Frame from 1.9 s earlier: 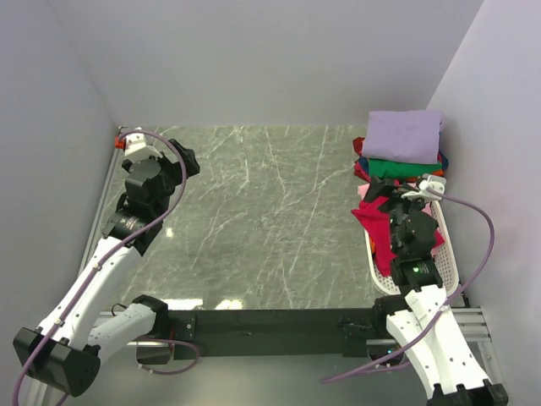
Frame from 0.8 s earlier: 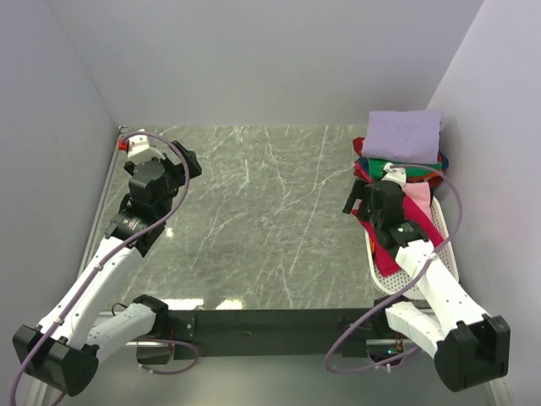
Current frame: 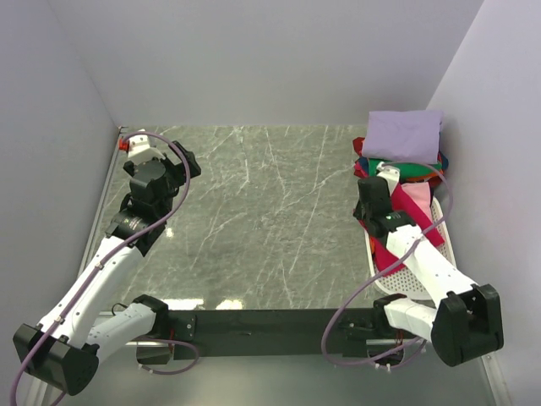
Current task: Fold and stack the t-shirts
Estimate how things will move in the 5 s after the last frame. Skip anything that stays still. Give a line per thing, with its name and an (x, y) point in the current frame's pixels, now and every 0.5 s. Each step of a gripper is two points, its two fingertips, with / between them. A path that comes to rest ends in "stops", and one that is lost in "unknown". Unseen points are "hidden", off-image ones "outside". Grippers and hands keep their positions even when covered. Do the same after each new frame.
red t-shirt: (396, 228) (379, 212) (298, 167) (255, 207) (247, 228) (247, 228) (248, 228) (247, 226) (241, 218) (237, 215) (238, 220)
robot's left gripper: (162, 165)/(191, 153) (163, 166)/(191, 154) (162, 166)/(191, 154) (163, 166)/(192, 155) (178, 171)/(206, 163) (211, 202)/(236, 200) (254, 206)/(277, 210) (269, 206)/(292, 212) (265, 207)/(265, 207) (202, 186)/(202, 186) (194, 193)/(194, 193)
robot's right gripper: (364, 208)/(364, 208) (378, 172)/(378, 172) (312, 107)/(312, 107) (284, 151)/(306, 147) (256, 192)/(274, 186) (266, 215)/(284, 211) (299, 201)/(318, 203) (307, 200)/(326, 203) (304, 200)/(322, 202) (267, 214)/(284, 211) (248, 217)/(264, 213)

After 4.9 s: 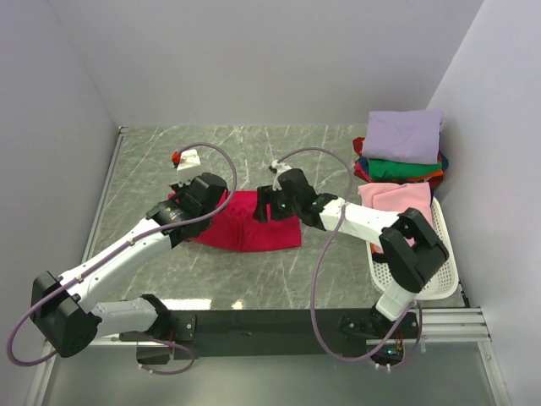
red t-shirt: (238, 220) (238, 220) (228, 216) (238, 206) (240, 205) (240, 206) (240, 206) (234, 192) (232, 169) (232, 159) (231, 157)
robot's left gripper: (194, 193)/(194, 193) (194, 193)/(194, 193) (176, 182)/(176, 182) (127, 140)/(127, 140) (159, 155)/(159, 155) (163, 156)/(163, 156) (163, 156)/(163, 156) (156, 156)/(156, 156) (105, 126)/(105, 126) (88, 113)/(88, 113) (126, 107)/(126, 107)
robot's right gripper: (253, 216)/(269, 212) (231, 229)/(245, 224) (256, 213)/(256, 213) (328, 165)/(343, 167) (303, 186)/(321, 186) (306, 192)/(321, 193) (304, 193)/(314, 194) (312, 190)/(312, 190) (358, 132)/(358, 132) (392, 142)/(392, 142) (361, 134)/(361, 134)

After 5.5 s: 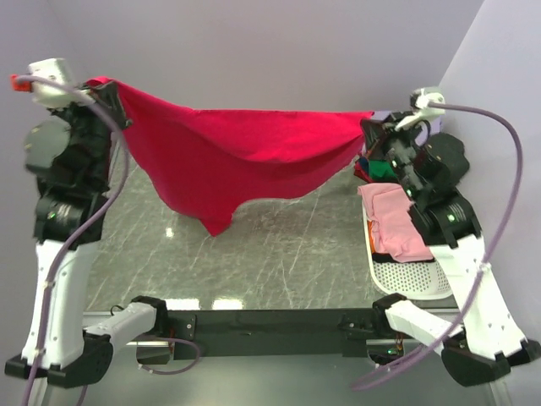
red t-shirt: (229, 155) (236, 184) (243, 212) (250, 239) stops
robot's left gripper: (112, 81)/(112, 81) (37, 104)/(37, 104) (126, 94)/(126, 94) (164, 131)/(186, 128) (172, 117)/(199, 112) (203, 158)/(224, 151) (208, 164)/(228, 156) (190, 159)/(211, 149) (186, 154)/(210, 149) (211, 148)/(232, 148) (209, 160)/(225, 160)
robot's right gripper: (364, 119)/(364, 119) (433, 141)/(433, 141) (396, 138)/(396, 138) (313, 151)/(328, 151) (309, 139)/(331, 140) (299, 160)/(318, 161) (297, 163)/(315, 165) (299, 162)/(318, 164) (300, 164)/(319, 166) (304, 163)/(322, 166) (304, 168)/(322, 171)

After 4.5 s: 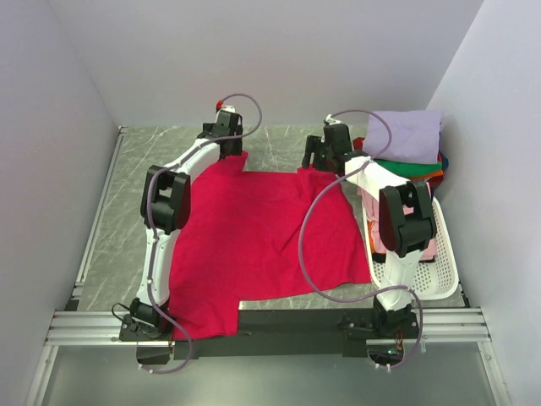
red t-shirt: (251, 238) (251, 236) (252, 234) (250, 229) (248, 223) (245, 216) (245, 216) stops
robot's left gripper: (211, 150)/(232, 151) (209, 160)/(224, 161) (208, 157)/(208, 157) (196, 152)/(196, 152) (195, 147)/(195, 147) (198, 140)/(198, 140) (192, 138)/(204, 137) (193, 160)/(206, 157) (196, 161)/(209, 158) (197, 158)/(210, 155) (194, 141)/(213, 138)
robot's right gripper: (304, 163)/(322, 166) (304, 168)/(323, 171) (309, 167)/(327, 169) (309, 164)/(328, 166) (305, 163)/(323, 165) (302, 165)/(320, 167) (304, 161)/(322, 162) (311, 154)/(328, 156) (311, 163)/(325, 165) (311, 161)/(325, 164) (314, 166)/(331, 169)

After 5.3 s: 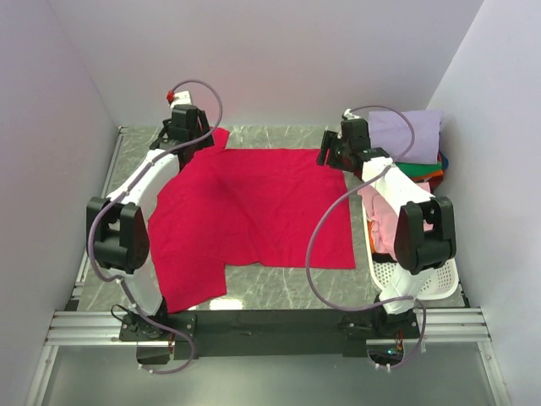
robot's left gripper: (186, 143)/(206, 138) (197, 146)/(216, 142) (204, 155)/(222, 151) (200, 172)/(218, 168) (195, 175)/(214, 170) (197, 166)/(216, 161) (191, 170)/(213, 164) (184, 220)/(207, 205) (175, 261)/(191, 239) (173, 282)/(185, 260) (179, 291)/(191, 274)
robot's right gripper: (318, 160)/(335, 164) (315, 166)/(332, 170) (308, 173)/(324, 176) (309, 181)/(325, 184) (309, 184)/(326, 187) (308, 177)/(325, 179) (306, 169)/(322, 171) (309, 160)/(326, 162) (310, 180)/(327, 182) stops

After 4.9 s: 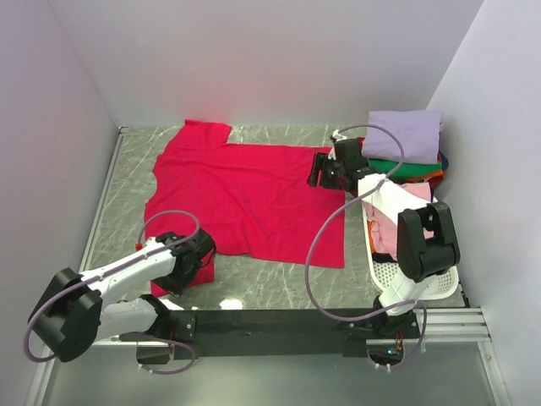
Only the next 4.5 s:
red t-shirt: (235, 204) (235, 206) (235, 205) (237, 202) (238, 200) (238, 200) (239, 198) (242, 190) (245, 186) (246, 182)
robot's left gripper: (178, 291)/(191, 273) (186, 283)/(187, 280) (184, 267)/(184, 266) (188, 253)/(188, 253) (188, 249)/(188, 249) (184, 248)/(184, 248) (183, 241)/(183, 240) (188, 212)/(188, 212) (197, 187)/(197, 187) (195, 178)/(195, 178)
robot's right gripper: (308, 181)/(325, 183) (311, 181)/(328, 183) (309, 201)/(326, 203) (316, 245)/(335, 247) (325, 260)/(344, 263) (328, 262)/(340, 265) (338, 260)/(338, 260) (335, 231)/(335, 231) (332, 216)/(332, 216) (335, 204)/(335, 204)

